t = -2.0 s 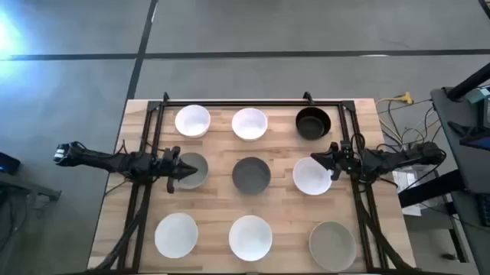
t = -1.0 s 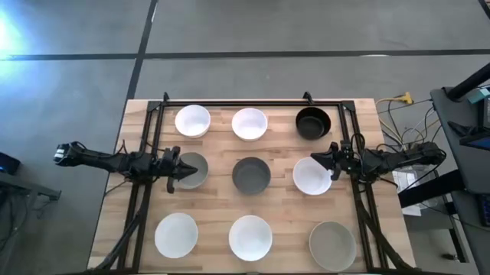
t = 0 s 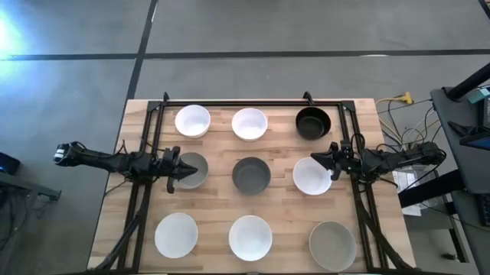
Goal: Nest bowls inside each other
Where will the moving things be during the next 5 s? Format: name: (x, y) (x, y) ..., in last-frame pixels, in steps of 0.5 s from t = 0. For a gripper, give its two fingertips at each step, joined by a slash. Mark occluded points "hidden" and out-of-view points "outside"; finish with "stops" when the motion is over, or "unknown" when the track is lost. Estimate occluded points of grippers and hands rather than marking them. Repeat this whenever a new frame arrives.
robot's left gripper: (199, 172)/(199, 172) (199, 172)/(199, 172) (199, 169)/(199, 169) (118, 111)/(118, 111) (170, 115)/(170, 115) (170, 90)/(170, 90) (160, 89)/(160, 89) (158, 94)/(158, 94) (155, 93)/(155, 93) (155, 92)/(155, 92) (162, 93)/(162, 93)
robot's right gripper: (311, 155)/(311, 155) (315, 148)/(315, 148) (342, 119)/(342, 119) (344, 98)/(344, 98) (284, 103)/(284, 103) (288, 124)/(288, 124) (287, 132)/(287, 132) (303, 128)/(306, 124) (300, 130)/(305, 127) (298, 135)/(302, 131) (300, 138)/(302, 136)

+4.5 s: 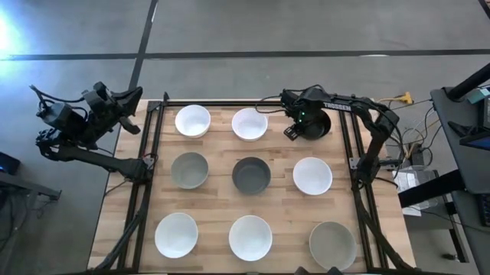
black bowl: (313, 123) (310, 123) (308, 124) (292, 133) (273, 144) (254, 156) (252, 164) (253, 168) (253, 170) stops
robot's left gripper: (155, 92)/(155, 92) (162, 93)/(162, 93) (172, 96)/(172, 96) (172, 97)/(172, 97) (171, 96)/(171, 96) (168, 96)/(168, 96) (168, 99)/(168, 99) stops
robot's right gripper: (298, 135)/(302, 131) (300, 138)/(302, 136) (297, 135)/(297, 135) (270, 140)/(270, 140) (248, 172)/(248, 172) (246, 176)/(246, 176) (248, 184)/(248, 184) (246, 188)/(246, 188) (248, 189)/(248, 189) (248, 191)/(248, 191) (252, 194)/(252, 194)

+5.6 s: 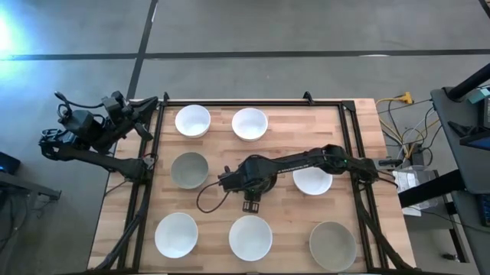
robot's right gripper: (253, 196)/(253, 191) (240, 170)/(242, 165) (244, 181)/(245, 178) (249, 192)/(250, 189) (249, 192)/(250, 189) (247, 192)/(248, 188) stops

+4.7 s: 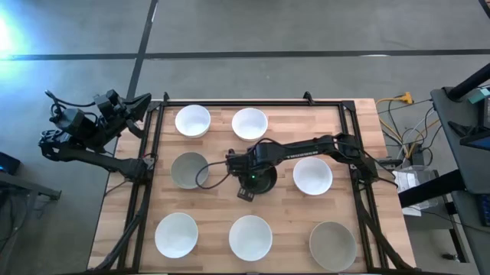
robot's left gripper: (163, 99)/(163, 99) (163, 99)/(163, 99) (166, 102)/(166, 102) (180, 103)/(180, 103) (199, 91)/(204, 94) (206, 104)/(211, 106) (205, 123)/(210, 126) (203, 129)/(208, 133) (204, 132)/(204, 133) (206, 130)/(207, 131) (206, 127)/(207, 128)
robot's right gripper: (248, 189)/(249, 186) (239, 184)/(240, 181) (246, 130)/(248, 127) (286, 114)/(289, 111) (294, 119)/(296, 116) (293, 124)/(295, 121) (293, 124)/(295, 122) (295, 124)/(297, 121) stops

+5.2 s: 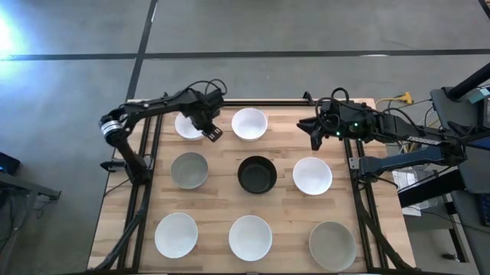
white bowl: (191, 123) (191, 123) (191, 123) (196, 121) (221, 128) (247, 149) (251, 155) (256, 162) (259, 167) stops
robot's left gripper: (206, 131)/(209, 133) (201, 129)/(207, 135) (203, 137)/(205, 139) (203, 132)/(203, 132) (220, 152)/(220, 152) (237, 166)/(237, 166) (245, 174)/(245, 174) (244, 176)/(244, 176) (247, 176)/(243, 179) (253, 170)/(246, 176) (252, 171)/(252, 171)
robot's right gripper: (297, 125)/(299, 122) (296, 130)/(298, 128) (296, 130)/(298, 127) (296, 130)/(298, 127) (296, 127)/(298, 124) (296, 128)/(298, 126) (311, 146)/(312, 143) (320, 143)/(321, 140) stops

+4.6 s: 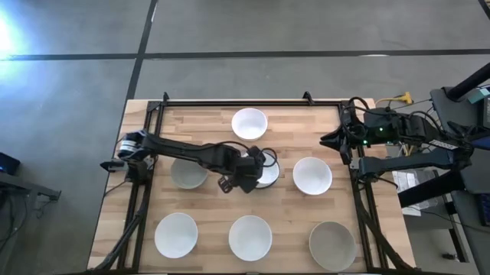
white bowl: (250, 124) (250, 124) (250, 124) (250, 124) (250, 124) (250, 124) (250, 124) (250, 124) (249, 124) (238, 125) (243, 135)
robot's left gripper: (254, 170)/(247, 176) (251, 173)/(251, 173) (250, 176)/(250, 176) (249, 173)/(249, 173) (263, 156)/(263, 156) (255, 132)/(255, 132) (242, 132)/(247, 141) (241, 128)/(245, 140) (241, 136)/(243, 145) (239, 140)/(239, 140) (242, 132)/(242, 132)
robot's right gripper: (320, 142)/(320, 139) (320, 142)/(320, 139) (320, 142)/(320, 139) (320, 142)/(320, 139) (319, 142)/(320, 139) (318, 142)/(319, 139) (308, 138)/(309, 136) (299, 140)/(301, 138) (299, 140)/(300, 137) (298, 136)/(299, 134) (294, 132)/(296, 129)

